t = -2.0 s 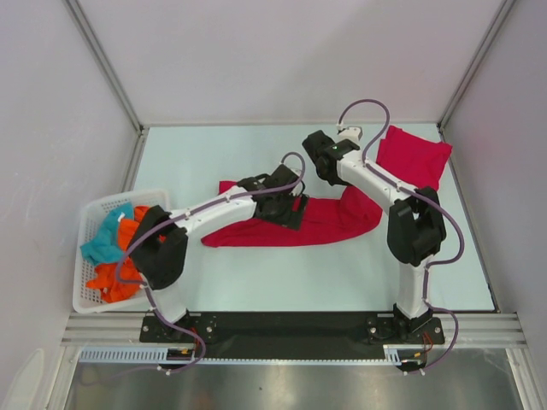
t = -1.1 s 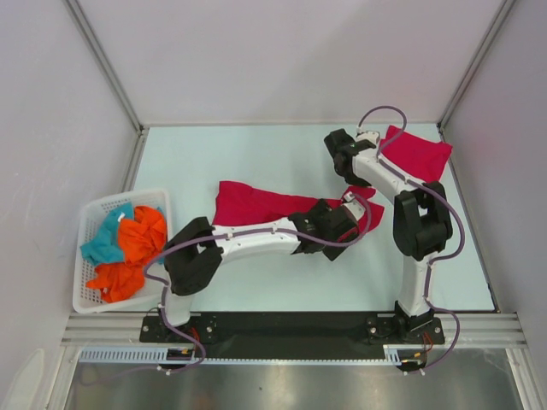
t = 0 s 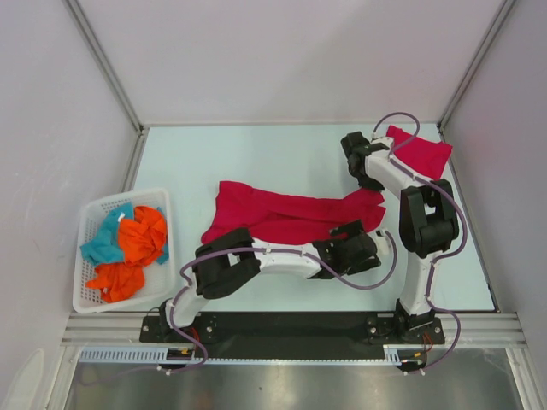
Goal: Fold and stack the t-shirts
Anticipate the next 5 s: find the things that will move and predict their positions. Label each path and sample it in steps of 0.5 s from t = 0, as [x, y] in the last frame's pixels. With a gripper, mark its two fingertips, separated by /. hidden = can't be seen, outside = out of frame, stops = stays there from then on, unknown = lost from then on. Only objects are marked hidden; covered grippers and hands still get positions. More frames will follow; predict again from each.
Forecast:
loose crimson t-shirt: [289, 217] [289, 217] [290, 217] [291, 217] [291, 217] [291, 217] [291, 217] [290, 217] [287, 215] [279, 214] [270, 214]
robot's left gripper: [345, 231]/[356, 256] [352, 241]/[358, 255] [347, 247]/[347, 247] [349, 232]/[349, 233] [342, 225]/[353, 245] [345, 225]/[357, 246] [348, 230]/[349, 232] [344, 230]/[344, 230] [339, 213]/[339, 213] [324, 216]/[324, 216] [299, 221]/[299, 221]
robot's right gripper: [381, 191]/[381, 191] [385, 190]/[385, 190] [387, 188]/[387, 188] [385, 188]/[385, 188] [385, 188]/[385, 188] [386, 188]/[386, 188] [387, 189]/[387, 189] [387, 190]/[387, 190] [368, 160]/[368, 160] [347, 159]/[347, 159] [309, 170]/[309, 170]

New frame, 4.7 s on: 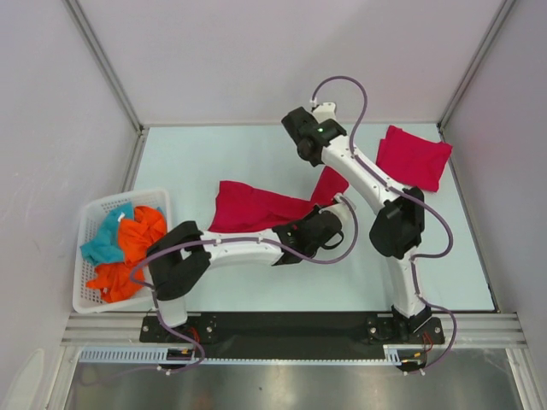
robot's left gripper: [313, 217]/[313, 217] [291, 226]/[293, 228] [276, 223]/[298, 238] [298, 214]/[319, 231] [305, 212]/[325, 230] [299, 217]/[319, 235] [289, 220]/[310, 237] [252, 236]/[277, 244] [234, 252]/[261, 253] [230, 272]/[258, 271] [219, 267]/[249, 265]
robot's right gripper: [333, 158]/[333, 158] [303, 181]/[303, 181] [299, 178]/[299, 178] [345, 158]/[346, 158] [354, 167]/[354, 167] [365, 165]/[372, 165] [360, 150]/[367, 150] [320, 173]/[326, 172] [272, 189]/[278, 186] [247, 203]/[253, 199] [242, 200]/[248, 197]

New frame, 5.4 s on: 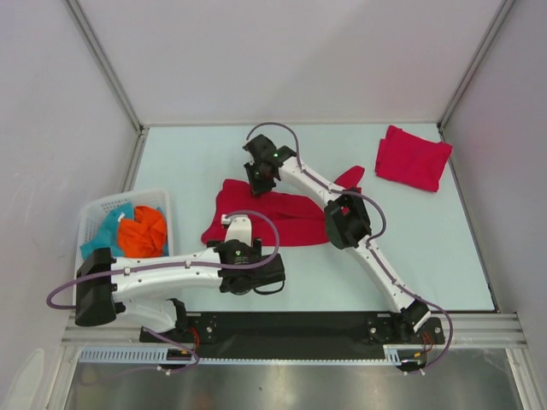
loose crimson t-shirt: [285, 213] [294, 200] [303, 187] stops
robot's left gripper: [217, 264]/[246, 262] [216, 259]/[246, 258] [221, 256]/[251, 257] [223, 245]/[253, 246] [221, 244]/[251, 244] [221, 244]/[251, 245] [225, 242]/[254, 244] [227, 239]/[256, 242] [227, 237]/[257, 240] [228, 237]/[258, 240] [224, 239]/[254, 241]
robot's right gripper: [254, 196]/[257, 196] [291, 174]/[293, 174] [338, 158]/[341, 159] [302, 164]/[306, 164] [293, 160]/[298, 160] [297, 166]/[302, 165] [293, 169]/[300, 168] [285, 172]/[296, 170] [295, 174]/[295, 174] [288, 171]/[288, 171] [274, 165]/[274, 165]

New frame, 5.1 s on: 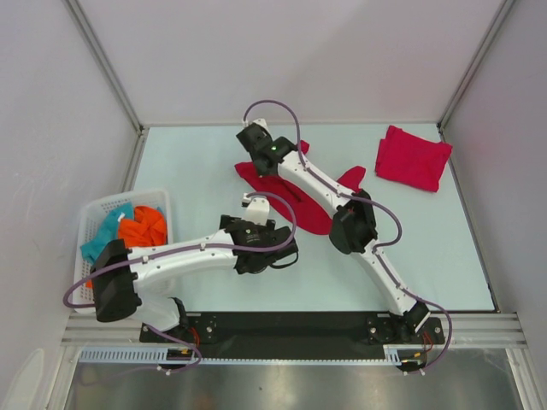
loose crimson t-shirt: [302, 189] [302, 189] [302, 189] [302, 189] [303, 189] [302, 191] [302, 194] [303, 196] [301, 200] stops
robot's left gripper: [223, 239]/[253, 241] [221, 240]/[251, 241] [231, 236]/[261, 238] [249, 226]/[276, 232] [239, 213]/[268, 217] [234, 215]/[263, 218] [235, 217]/[264, 221] [231, 219]/[260, 221] [231, 221]/[260, 223] [235, 222]/[263, 225] [259, 228]/[285, 230]
robot's right gripper: [269, 169]/[269, 169] [273, 168]/[284, 165] [328, 167]/[338, 166] [347, 170]/[358, 169] [357, 181]/[367, 181] [349, 190]/[349, 190] [345, 203]/[345, 203] [336, 219]/[336, 219] [319, 198]/[319, 198] [334, 212]/[334, 212] [336, 214]/[343, 214]

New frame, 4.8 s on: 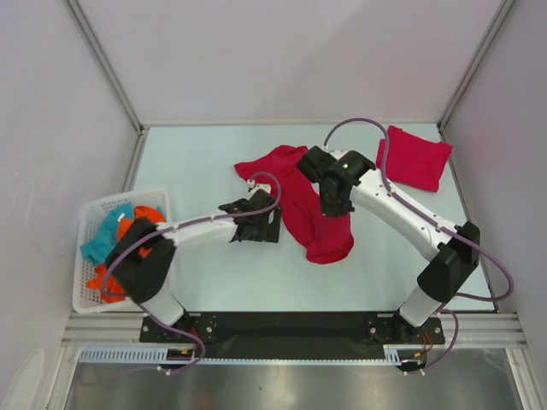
loose crimson t-shirt: [301, 202] [300, 203] [300, 203] [300, 204] [297, 206] [293, 206] [294, 206] [294, 206] [294, 206] [301, 203] [326, 190]
robot's left gripper: [246, 233]/[273, 236] [265, 224]/[290, 226] [270, 219]/[295, 224] [265, 216]/[291, 220] [249, 211]/[277, 212] [240, 217]/[268, 217] [227, 216]/[256, 215] [221, 215]/[250, 213] stops
robot's right gripper: [336, 215]/[337, 215] [333, 212]/[341, 212] [341, 211]/[348, 212] [344, 227]/[349, 227] [339, 259]/[343, 259] [317, 269]/[322, 269] [312, 221]/[318, 220] [296, 171]/[306, 172] [308, 176]/[308, 176] [324, 172]/[324, 172] [351, 164]/[353, 165]

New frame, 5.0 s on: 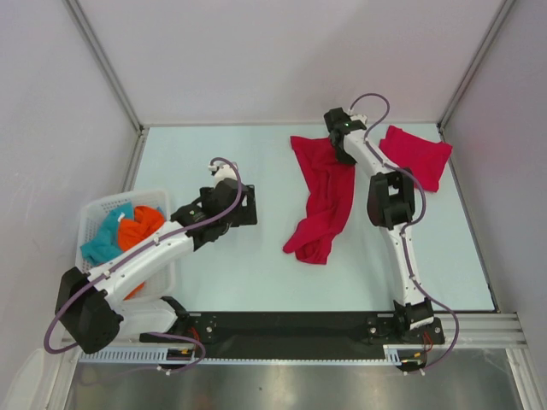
loose crimson t-shirt: [326, 190] [326, 190] [326, 190] [326, 190] [326, 190] [322, 201] [320, 210] [318, 219] [318, 222] [319, 221] [324, 193]
robot's left gripper: [221, 212]/[251, 211] [225, 214]/[254, 213] [223, 215]/[252, 214] [222, 215]/[252, 214] [222, 215]/[251, 214] [221, 218]/[251, 217] [219, 225]/[248, 224] [219, 223]/[248, 222] [221, 220]/[250, 219] [217, 216]/[247, 215] [216, 216]/[245, 215]
robot's right gripper: [351, 164]/[353, 165] [318, 189]/[327, 188] [329, 247]/[342, 247] [317, 248]/[330, 247] [319, 251]/[319, 251] [313, 259]/[313, 259] [311, 288]/[321, 288] [309, 269]/[321, 269] [324, 250]/[333, 250] [323, 239]/[329, 239] [326, 193]/[334, 194]

